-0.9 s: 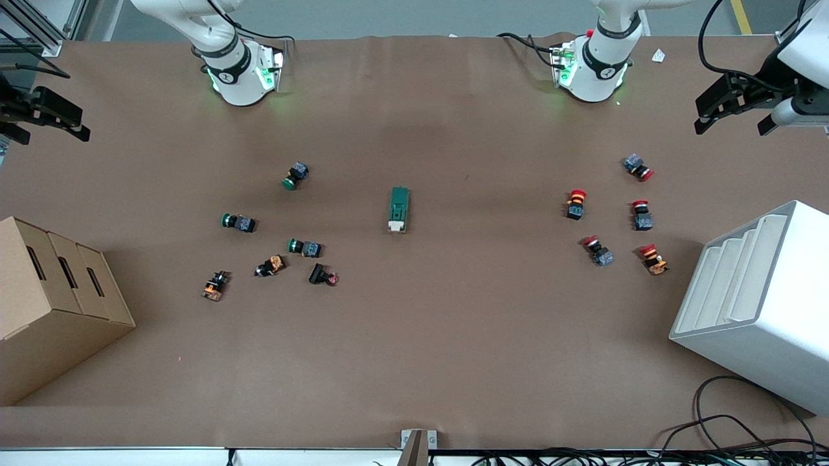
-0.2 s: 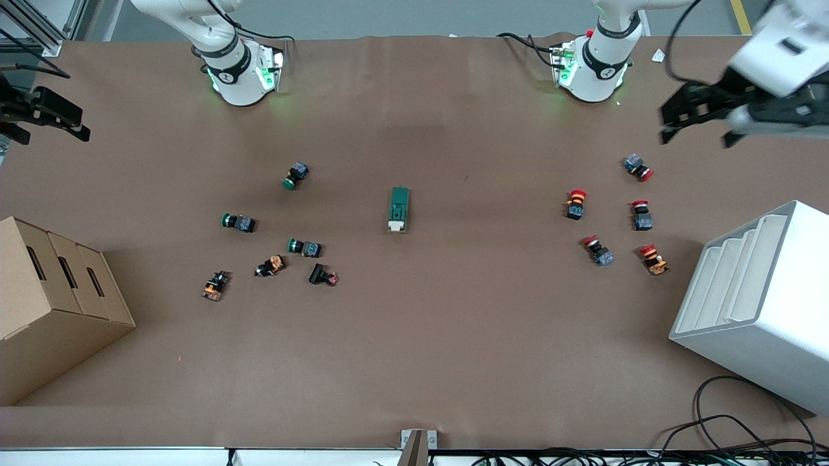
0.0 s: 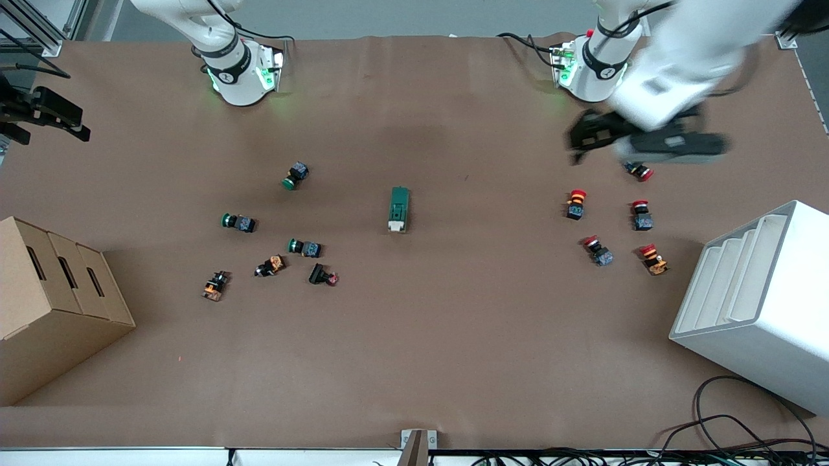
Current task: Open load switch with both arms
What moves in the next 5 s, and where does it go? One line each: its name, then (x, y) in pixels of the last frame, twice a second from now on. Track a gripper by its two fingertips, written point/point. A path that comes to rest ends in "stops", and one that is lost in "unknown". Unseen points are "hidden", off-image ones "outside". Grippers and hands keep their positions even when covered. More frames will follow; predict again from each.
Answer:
robot's left gripper: (581, 161)/(634, 162) (437, 189)/(479, 180) (384, 187)/(420, 182) (379, 186)/(410, 184) (382, 184)/(413, 185) (386, 186)/(417, 189) (386, 190)/(417, 193) stops
robot's right gripper: (31, 140)/(87, 137) (31, 141)/(87, 138) (68, 182)/(118, 180) (107, 207)/(154, 214) (244, 209)/(278, 233) (333, 220)/(350, 252) (374, 222)/(382, 255) (385, 216)/(391, 249) (383, 194)/(392, 226) (386, 179)/(397, 211) (387, 172)/(398, 203)

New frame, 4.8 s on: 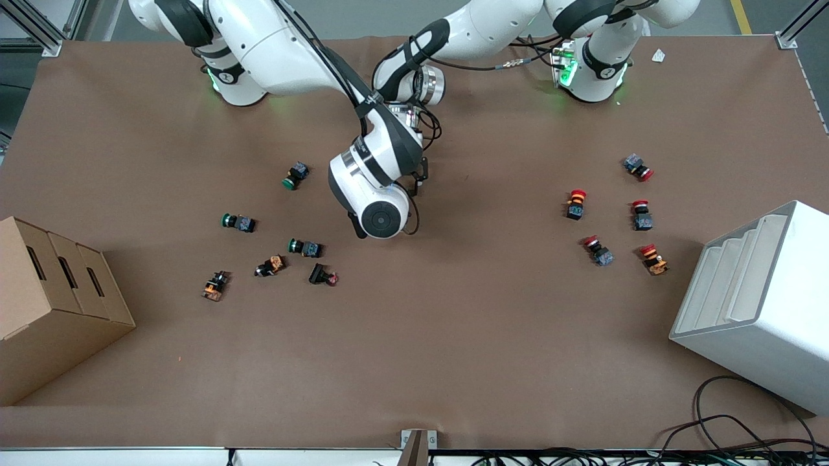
robot's left gripper: (384, 193)/(414, 195) (384, 193)/(415, 195) (384, 193)/(415, 195) (386, 192)/(417, 192) (373, 194)/(407, 188) (406, 221)/(445, 205) (517, 253)/(561, 232) (673, 256)/(726, 239) (743, 197)/(802, 192) (715, 142)/(772, 145) (688, 137)/(746, 140)
robot's right gripper: (388, 174)/(399, 206) (387, 168)/(399, 199) (386, 168)/(398, 199) (326, 192)/(354, 220) (211, 240)/(252, 251) (87, 251)/(134, 252) (67, 243)/(114, 244) (55, 228)/(105, 229) (56, 217)/(105, 218) (52, 177)/(103, 176) (38, 158)/(92, 157)

